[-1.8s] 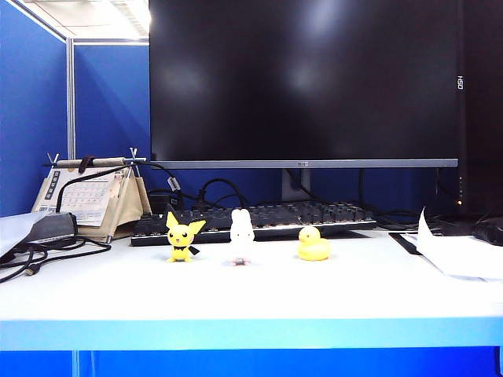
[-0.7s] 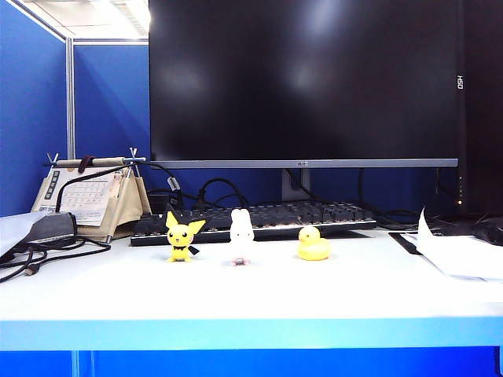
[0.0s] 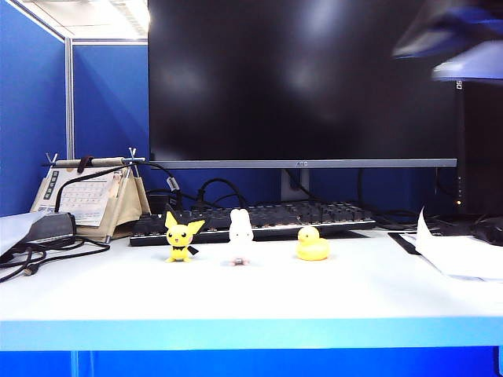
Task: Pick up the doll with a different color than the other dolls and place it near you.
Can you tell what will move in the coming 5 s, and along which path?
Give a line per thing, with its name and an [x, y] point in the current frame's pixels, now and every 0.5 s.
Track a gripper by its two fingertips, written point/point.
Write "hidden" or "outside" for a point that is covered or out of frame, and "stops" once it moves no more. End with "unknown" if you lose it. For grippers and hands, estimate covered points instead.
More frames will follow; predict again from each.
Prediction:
pale pink rabbit doll: [242, 238] [242, 238] [242, 238] [242, 238] [242, 239] [241, 240] [239, 240] [239, 240] [238, 235] [233, 213] [231, 191]
robot's right gripper: [402, 54]/[441, 74] [242, 137]/[280, 153] [226, 200]/[268, 211] [211, 216]/[252, 226] [213, 251]/[255, 258] [214, 234]/[254, 240] [223, 239]/[251, 242] [228, 239]/[247, 242] [229, 237]/[244, 239] [227, 228]/[242, 230] [222, 193]/[237, 196]

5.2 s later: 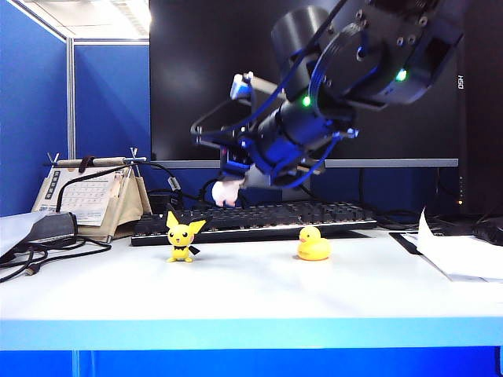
pale pink rabbit doll: [231, 184] [237, 180] [239, 178] [238, 182] [233, 197] [230, 222] [249, 235] [249, 237] [251, 243] [257, 255] [266, 260]
robot's right gripper: [222, 181]/[237, 185] [229, 176]/[244, 179] [228, 171]/[244, 174] [229, 178]/[244, 181] [228, 187]/[244, 190] [212, 217]/[230, 218] [228, 209]/[246, 210] [237, 234]/[256, 235] [237, 239]/[256, 240] [243, 252]/[262, 254] [236, 260]/[272, 262]

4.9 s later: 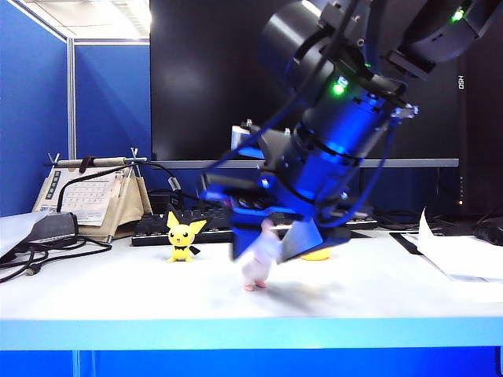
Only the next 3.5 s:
pale pink rabbit doll: [262, 257] [289, 278] [296, 278] stops
robot's right gripper: [232, 257]/[274, 260] [226, 251]/[272, 256] [243, 214]/[290, 222] [315, 159]/[357, 166] [385, 192]/[397, 193] [468, 182]/[482, 184] outside outside

